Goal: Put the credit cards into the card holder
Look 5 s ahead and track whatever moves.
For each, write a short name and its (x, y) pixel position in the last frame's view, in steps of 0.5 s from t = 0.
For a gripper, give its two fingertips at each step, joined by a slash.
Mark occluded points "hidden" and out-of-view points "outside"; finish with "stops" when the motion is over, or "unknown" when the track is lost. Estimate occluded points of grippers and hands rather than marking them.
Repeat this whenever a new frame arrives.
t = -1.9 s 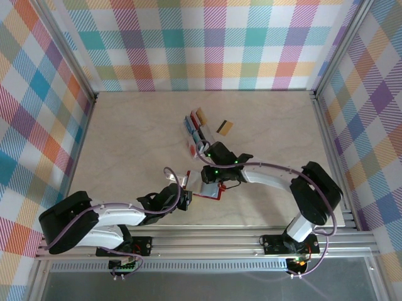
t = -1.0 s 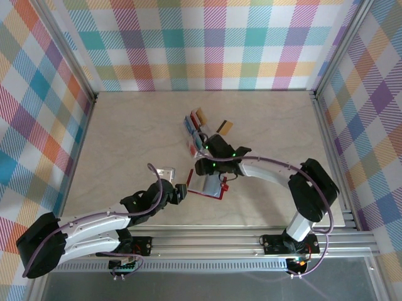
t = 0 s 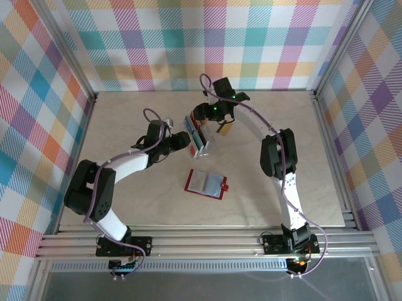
robot's left gripper: (178, 142)/(188, 138) (180, 139)/(189, 135) (179, 140)/(188, 135) (179, 140)/(188, 135) (179, 139)/(188, 135) (180, 140)/(188, 135) (180, 140)/(188, 135) (181, 139)/(189, 134) (181, 136)/(189, 132) (180, 134)/(187, 129) (188, 122)/(189, 120)
robot's right gripper: (195, 117)/(205, 117) (193, 119)/(201, 120) (193, 120)/(200, 120) (190, 119)/(199, 119) (190, 120)/(197, 120) (192, 120)/(196, 120) (192, 121)/(195, 120) (194, 120)/(194, 120) (197, 118)/(197, 118) (194, 114)/(200, 114) (194, 118)/(199, 118)

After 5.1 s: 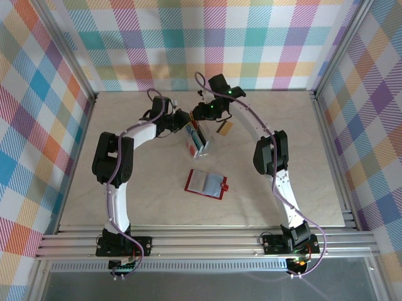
robot's left gripper: (189, 121)/(190, 120) (192, 119)/(193, 117) (192, 119)/(194, 118) (192, 119)/(194, 118) (192, 117)/(194, 116) (199, 115)/(199, 115) (202, 116)/(202, 116) (202, 116)/(202, 116) (202, 116)/(202, 116) (202, 116)/(202, 116) (198, 117)/(200, 116)
robot's right gripper: (194, 118)/(199, 118) (196, 119)/(198, 119) (197, 118)/(198, 118) (199, 117)/(199, 117) (205, 115)/(205, 115) stops

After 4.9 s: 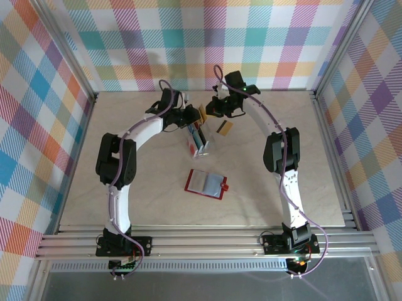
gold credit card: (203, 113) (204, 110) (211, 119) (219, 154) (219, 187) (212, 189) (210, 189) (209, 187) (208, 185) (203, 185) (201, 184)
robot's left gripper: (199, 118)/(200, 117) (191, 121)/(195, 119) (183, 138)/(189, 135) (185, 169)/(194, 169) (188, 177)/(195, 179) (190, 178)/(195, 179) (190, 178)/(194, 179) (189, 181)/(194, 182) stops
robot's right gripper: (205, 114)/(205, 114) (208, 113)/(208, 113) (214, 114)/(214, 114) (227, 162)/(227, 162) (224, 189)/(224, 189) (218, 189)/(218, 189) (216, 190)/(216, 190) (216, 189)/(216, 189) (215, 186)/(215, 186) (207, 187)/(207, 187) (203, 188)/(203, 188)

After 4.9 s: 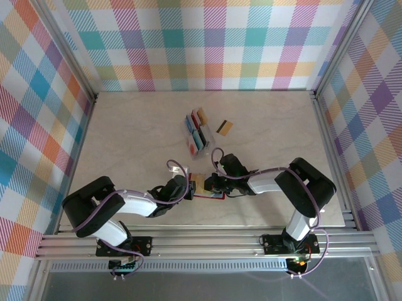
robot's left gripper: (188, 182)/(193, 183) (189, 184)/(195, 185) (187, 188)/(195, 189) (184, 185)/(193, 186) (188, 184)/(197, 186) (193, 184)/(200, 185) (194, 182)/(201, 183) (195, 181)/(201, 181) (187, 186)/(193, 187) (190, 186)/(196, 187) (191, 185)/(196, 185)
robot's right gripper: (203, 188)/(203, 188) (201, 187)/(207, 188) (207, 183)/(217, 183) (209, 175)/(217, 174) (206, 174)/(214, 173) (207, 175)/(215, 174) (210, 177)/(214, 176) (209, 179)/(209, 179) (212, 178)/(212, 178) (206, 179)/(208, 179) (197, 180)/(204, 180)

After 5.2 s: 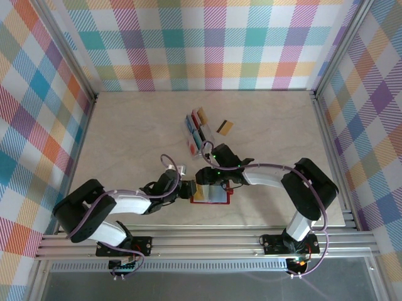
robot's left gripper: (189, 185)/(195, 186) (178, 187)/(186, 187) (177, 186)/(187, 186) (181, 166)/(191, 164) (183, 161)/(192, 159) (181, 160)/(190, 157) stops
robot's right gripper: (196, 180)/(204, 180) (183, 178)/(191, 178) (201, 151)/(210, 151) (200, 111)/(208, 111) (199, 113)/(207, 113) (196, 115)/(203, 115) (200, 117)/(203, 117) (200, 116)/(201, 116) (198, 117)/(201, 116) (198, 116)/(204, 115) (202, 117)/(209, 116)

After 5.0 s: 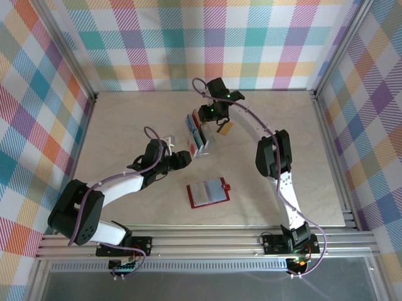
robot's left gripper: (180, 159)/(189, 156) (180, 159)/(189, 157) (179, 159)/(189, 157) (180, 160)/(189, 158) (180, 160)/(189, 158) (180, 160)/(189, 158) (180, 160)/(189, 158) (179, 159)/(189, 156) (178, 151)/(186, 147) (185, 138)/(191, 135) (188, 135)/(194, 132)

